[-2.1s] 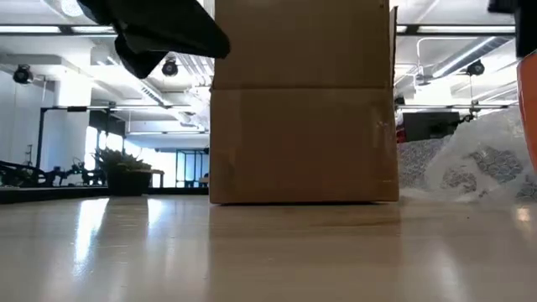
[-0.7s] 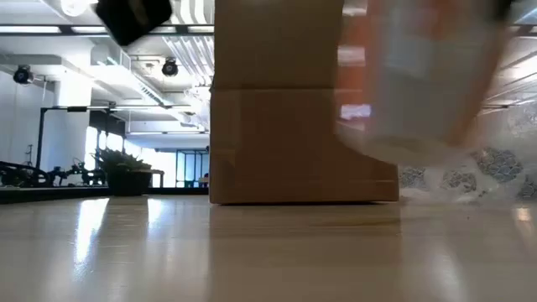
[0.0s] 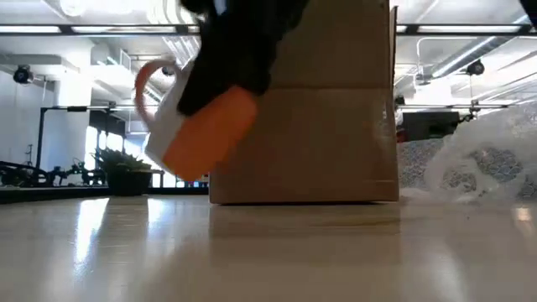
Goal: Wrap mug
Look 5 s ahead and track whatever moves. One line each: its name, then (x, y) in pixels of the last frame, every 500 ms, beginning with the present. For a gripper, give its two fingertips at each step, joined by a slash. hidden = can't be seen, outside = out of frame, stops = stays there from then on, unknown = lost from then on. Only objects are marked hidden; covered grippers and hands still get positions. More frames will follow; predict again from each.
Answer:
orange and white mug: (200, 121) (154, 157) (141, 158) (127, 159) (119, 160) (119, 160) (119, 160) (119, 160) (119, 160) (119, 160) (109, 160)
clear bubble wrap sheet: (480, 159) (480, 159) (480, 159) (480, 159) (484, 162) (495, 169) (446, 161) (325, 117) (279, 117) (272, 121) (268, 132)
left gripper: outside outside outside outside outside outside outside outside outside (96, 113)/(154, 95) (81, 109)/(114, 98)
right gripper: (182, 115)/(206, 102) (131, 148)/(151, 134) (225, 128)/(251, 116) (320, 107)/(352, 98) (408, 114)/(436, 107) (486, 162)/(496, 158) (470, 156)/(484, 153) (424, 53)/(445, 56) (428, 61)/(449, 63) (447, 57)/(468, 65) (455, 67)/(476, 72)

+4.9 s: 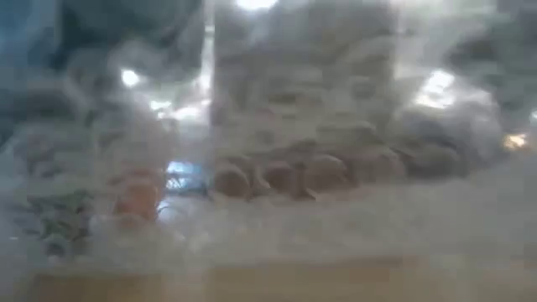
orange and white mug: (119, 160) (68, 161) (28, 163) (31, 172) (34, 173) (37, 174) (52, 174) (82, 172) (101, 92) (83, 41) (85, 37)
clear bubble wrap sheet: (268, 134) (268, 125) (268, 118) (268, 122) (268, 123) (268, 123) (268, 125) (268, 126) (268, 127) (268, 149) (268, 210)
left gripper: (80, 113)/(113, 101) (87, 90)/(118, 87) (86, 72)/(114, 75) (59, 73)/(79, 70) (38, 70)/(63, 62) (17, 67)/(46, 55) (32, 109)/(74, 93) (55, 151)/(84, 147) (70, 64)/(91, 57) outside outside
right gripper: (457, 67)/(478, 71) (448, 66)/(469, 73) (445, 74)/(466, 82) (462, 110)/(481, 115) (457, 116)/(476, 121) (451, 122)/(470, 128) (451, 125)/(470, 131) (451, 128)/(470, 133) (402, 96)/(422, 101) (281, 124)/(307, 126) (270, 111)/(281, 78)

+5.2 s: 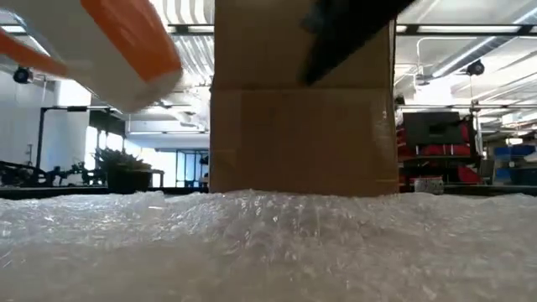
orange and white mug: (97, 42) (220, 112) (240, 133) (265, 139) (265, 139) (265, 139) (265, 139) (262, 143) (281, 143) stops
clear bubble wrap sheet: (268, 242) (268, 242) (268, 242) (268, 242) (268, 242) (268, 242) (289, 231) (310, 193) (319, 185) stops
left gripper: outside (206, 77)/(225, 62) (234, 92)/(256, 77) (253, 62)/(272, 54) (193, 24)/(200, 17) (175, 75)/(177, 66) (207, 60)/(206, 35) (208, 76)/(209, 55) (242, 69)/(245, 52) (256, 67)/(259, 47) (264, 64)/(267, 45)
right gripper: (307, 84)/(305, 29) (463, 100)/(512, 90) (483, 117)/(530, 106) (487, 104)/(535, 86) outside outside (505, 91)/(530, 116) (352, 13)/(373, 17) (340, 40)/(362, 44) (315, 52)/(336, 52) (315, 52)/(337, 51)

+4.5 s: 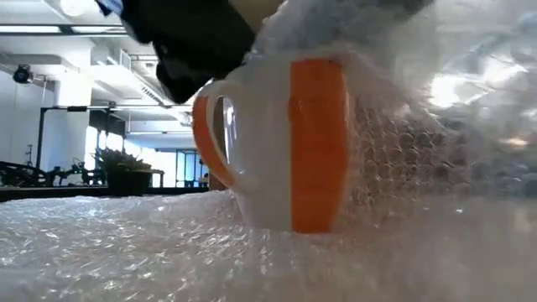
orange and white mug: (279, 143) (284, 144) (284, 144) (284, 144) (281, 145) (279, 145) (274, 145) (305, 140) (322, 134) (321, 145) (319, 145)
clear bubble wrap sheet: (319, 185) (320, 185) (321, 185) (319, 185) (316, 185) (312, 186) (304, 190) (289, 191) (317, 191) (309, 191) (306, 191)
left gripper: (256, 67)/(259, 47) (264, 64)/(267, 45) (265, 64)/(268, 44) (266, 64)/(270, 45) (268, 65)/(272, 48) (269, 66)/(275, 50) (263, 67)/(272, 52) (302, 50)/(307, 37) (297, 40)/(302, 20) (317, 59)/(322, 44) (317, 61)/(322, 46)
right gripper: (315, 52)/(336, 52) (315, 52)/(337, 51) (321, 49)/(348, 48) (327, 48)/(356, 48) (327, 53)/(355, 53) (327, 58)/(353, 58) (331, 65)/(365, 67) (357, 50)/(382, 52) (365, 42)/(393, 46) (388, 21)/(411, 18) outside

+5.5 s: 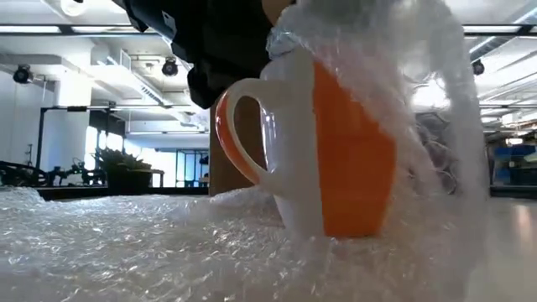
orange and white mug: (319, 144) (324, 144) (329, 144) (334, 143) (339, 143) (352, 141) (358, 142) (360, 142) (361, 143) stops
clear bubble wrap sheet: (295, 193) (299, 194) (303, 195) (306, 196) (307, 193) (312, 179) (321, 184) (322, 183) (323, 184) (320, 191) (313, 200)
left gripper: (317, 61)/(322, 46) (320, 60)/(324, 45) (323, 58)/(327, 44) (326, 57)/(329, 44) (330, 56)/(333, 43) (342, 53)/(345, 41) (347, 59)/(352, 45) stops
right gripper: (331, 25)/(361, 23) (338, 25)/(365, 25) (344, 25)/(370, 27) (351, 25)/(374, 29) (344, 38)/(368, 36) (368, 80)/(388, 80) (363, 69)/(381, 66) (372, 89)/(392, 86) (374, 81)/(394, 81) (370, 67)/(389, 70) (371, 91)/(390, 91)

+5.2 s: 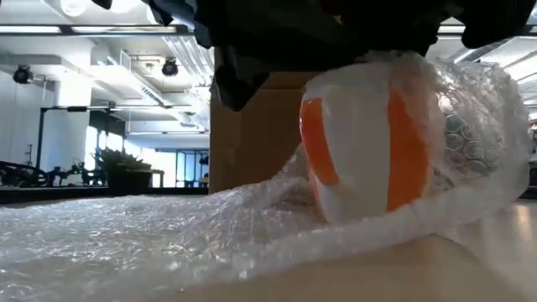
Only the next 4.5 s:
clear bubble wrap sheet: (310, 203) (310, 205) (310, 206) (309, 207) (307, 205) (276, 179) (253, 157) (250, 151) stops
left gripper: (351, 62)/(357, 47) (346, 61)/(352, 46) (348, 62)/(354, 47) (347, 68)/(355, 52) (341, 78)/(352, 57) (341, 80)/(352, 58) (341, 76)/(353, 54) (303, 78)/(319, 59) (117, 117)/(147, 114) (63, 164)/(94, 168)
right gripper: (371, 101)/(391, 99) (357, 71)/(373, 69) (362, 83)/(380, 81) (363, 88)/(382, 86) (361, 53)/(379, 56) (380, 71)/(400, 74) (384, 67)/(405, 75) (398, 32)/(422, 59) (490, 35)/(524, 101) (486, 65)/(496, 135)

